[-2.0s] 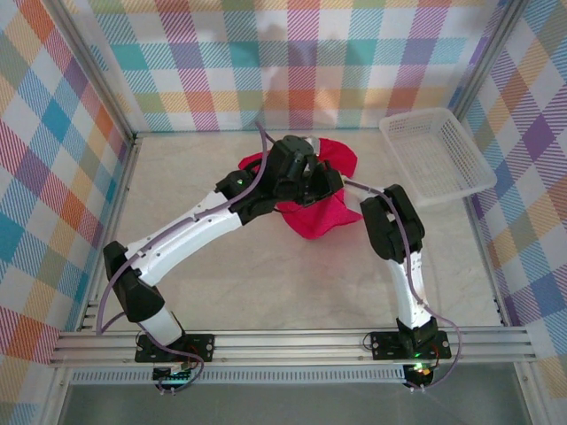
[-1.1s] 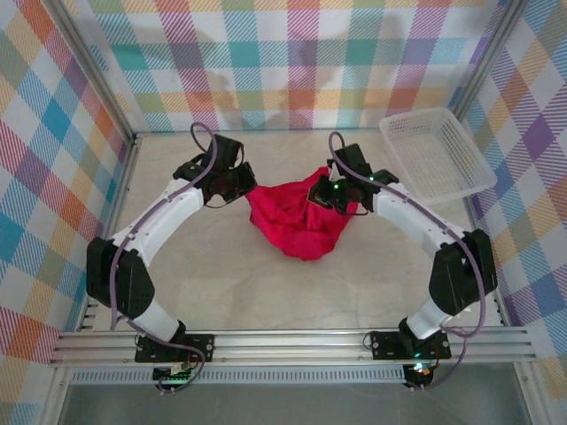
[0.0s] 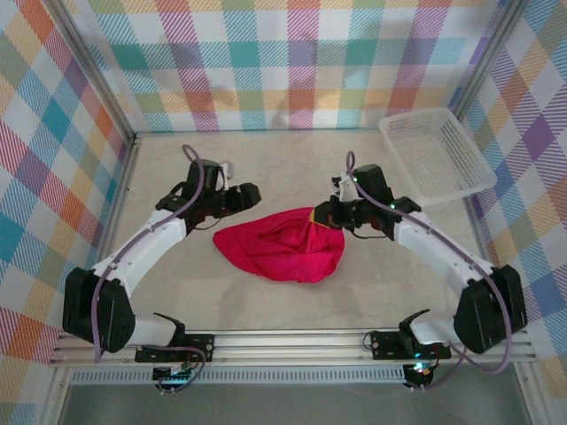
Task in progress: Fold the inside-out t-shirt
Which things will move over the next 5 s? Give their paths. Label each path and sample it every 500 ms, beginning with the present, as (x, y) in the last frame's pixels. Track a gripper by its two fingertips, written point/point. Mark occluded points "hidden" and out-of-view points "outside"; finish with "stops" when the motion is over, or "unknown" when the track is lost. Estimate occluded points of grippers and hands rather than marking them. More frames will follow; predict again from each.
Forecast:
red t-shirt: (286, 245) (287, 248) (283, 236) (297, 226) (302, 235) (299, 232) (282, 216) (218, 233) (264, 222) (274, 223) (290, 221)
robot's left gripper: (241, 204)/(259, 197) (293, 221)/(304, 222) (247, 191)/(247, 191) (208, 203)/(209, 203) (270, 207)/(287, 204) (318, 236)/(325, 236) (256, 178)/(257, 178) (252, 200)/(252, 200) (268, 188)/(268, 188) (258, 193)/(258, 193) (234, 203)/(234, 202)
robot's right gripper: (311, 218)/(311, 218) (315, 223)/(315, 223) (329, 209)/(329, 209) (372, 214)/(372, 214) (353, 207)/(353, 207) (352, 203)/(352, 203) (392, 201)/(392, 201) (354, 198)/(364, 207) (297, 211)/(314, 218) (312, 201)/(312, 201) (346, 199)/(346, 199)

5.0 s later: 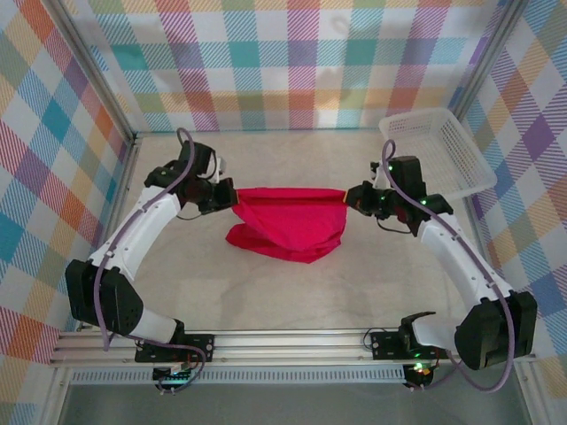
red t-shirt: (290, 221) (292, 227) (293, 230) (294, 231) (295, 232) (297, 233) (301, 229) (309, 222) (317, 229) (321, 239) (321, 239)
robot's left gripper: (234, 202)/(234, 202) (262, 223)/(262, 223) (256, 221)/(256, 220) (242, 232)/(249, 228) (277, 224)/(293, 234) (300, 234)/(310, 247) (302, 225)/(302, 226) (285, 159)/(285, 159) (252, 202)/(253, 202) (302, 228)/(319, 237) (330, 251)/(344, 267)
robot's right gripper: (346, 198)/(346, 198) (334, 220)/(354, 230) (330, 233)/(330, 233) (333, 228)/(333, 228) (340, 242)/(340, 242) (342, 239)/(342, 239) (349, 234)/(349, 234) (350, 178)/(351, 178) (383, 223)/(384, 223) (363, 221)/(365, 221) (362, 222)/(363, 222)

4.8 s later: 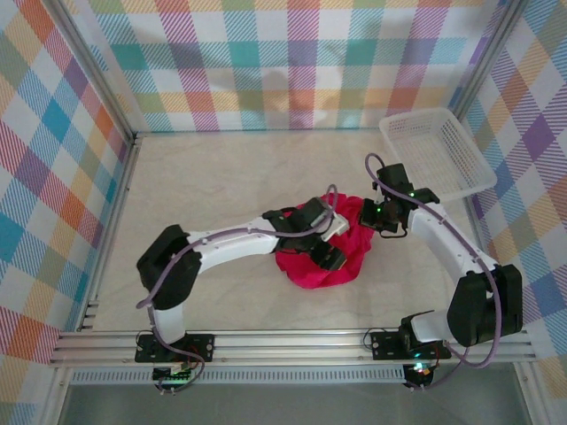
red t-shirt: (321, 239) (321, 239) (322, 239) (323, 238) (323, 238) (323, 236) (321, 235) (315, 234) (308, 232) (301, 231) (301, 231)
robot's left gripper: (324, 247)/(340, 261) (327, 259)/(327, 259) (305, 202)/(305, 202) (302, 223)/(303, 224) (309, 213)/(309, 213) (302, 210)/(302, 210) (293, 204)/(294, 204) (267, 198)/(268, 198) (252, 203)/(252, 203) (272, 206)/(290, 210) (314, 225)/(314, 225)
robot's right gripper: (363, 221)/(363, 222) (363, 222)/(364, 222) (371, 240)/(371, 240) (365, 241)/(370, 242) (332, 247)/(338, 248) (324, 226)/(345, 230) (336, 236)/(336, 236) (348, 179)/(348, 179) (373, 195)/(373, 195) (349, 226)/(364, 232) (344, 225)/(365, 234)

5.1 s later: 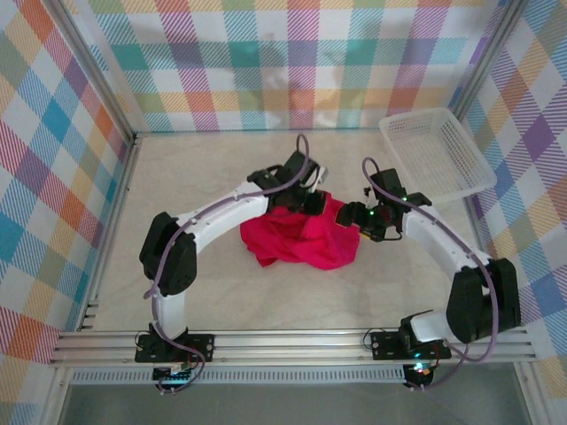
red t-shirt: (301, 231) (303, 232) (306, 233) (308, 234) (306, 231) (288, 215) (270, 199) (280, 217) (284, 224) stops
robot's left gripper: (320, 208)/(321, 208) (326, 146)/(326, 146) (319, 215)/(333, 220) (241, 223)/(257, 223) (257, 235)/(257, 235) (208, 157)/(208, 157) (210, 166)/(210, 166) (238, 200)/(242, 201) (273, 208)/(289, 218) (311, 218)/(324, 230) (320, 225)/(320, 225)
robot's right gripper: (340, 222)/(359, 232) (347, 219)/(347, 219) (362, 215)/(374, 222) (336, 215)/(355, 223) (341, 208)/(341, 208) (385, 150)/(385, 150) (377, 168)/(377, 168) (370, 215)/(370, 215) (346, 189)/(361, 194) (359, 218)/(377, 225) (348, 229)/(360, 236)

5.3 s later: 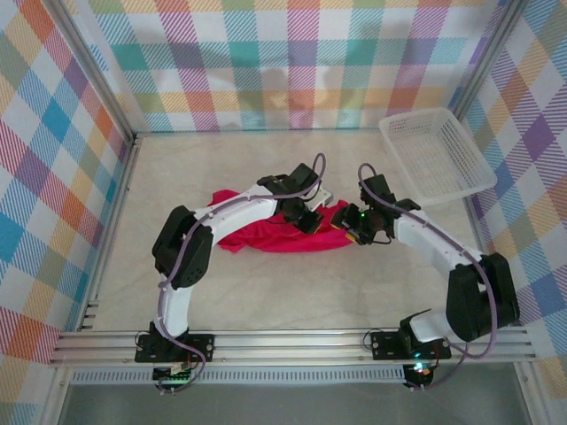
robot's left gripper: (315, 228)/(315, 228) (299, 197)/(299, 197) (289, 194)/(289, 194) (292, 197)/(292, 197) (291, 201)/(291, 201) (293, 204)/(293, 204) (292, 206)/(292, 206) (288, 204)/(288, 204) (282, 202)/(282, 202) (281, 198)/(282, 198) (277, 211)/(287, 209)
robot's right gripper: (335, 224)/(347, 234) (340, 235)/(340, 235) (344, 251)/(348, 254) (314, 225)/(317, 227) (343, 210)/(347, 213) (320, 228)/(329, 232) (308, 217)/(320, 223) (311, 219)/(320, 224) (320, 218)/(320, 218) (322, 222)/(322, 222) (331, 224)/(339, 228)

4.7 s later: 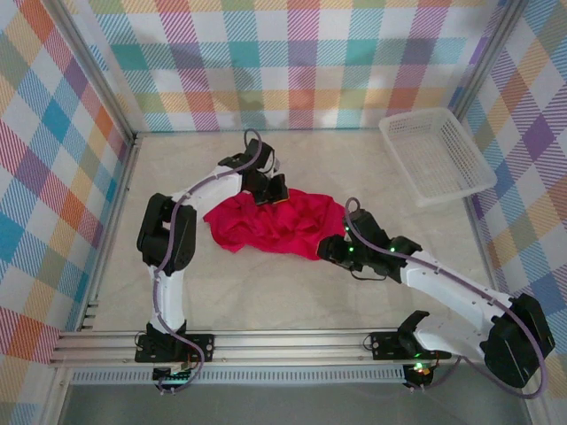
red t-shirt: (280, 223) (281, 224) (283, 224) (286, 223) (286, 224) (290, 217) (288, 219) (286, 222) (283, 225) (286, 222) (292, 209)
robot's left gripper: (286, 199)/(286, 199) (283, 213)/(296, 213) (309, 230)/(313, 230) (294, 219)/(294, 219) (279, 242)/(279, 242) (275, 253)/(275, 253) (277, 248)/(279, 248) (298, 252)/(314, 252) (311, 259)/(312, 259) (243, 236)/(259, 231) (235, 222)/(235, 222)
robot's right gripper: (319, 251)/(330, 255) (344, 225)/(352, 230) (343, 224)/(353, 232) (315, 201)/(324, 208) (317, 212)/(317, 212) (337, 172)/(337, 172) (340, 209)/(356, 220) (343, 227)/(358, 235) (335, 235)/(352, 246) (336, 234)/(336, 234) (385, 189)/(386, 189)

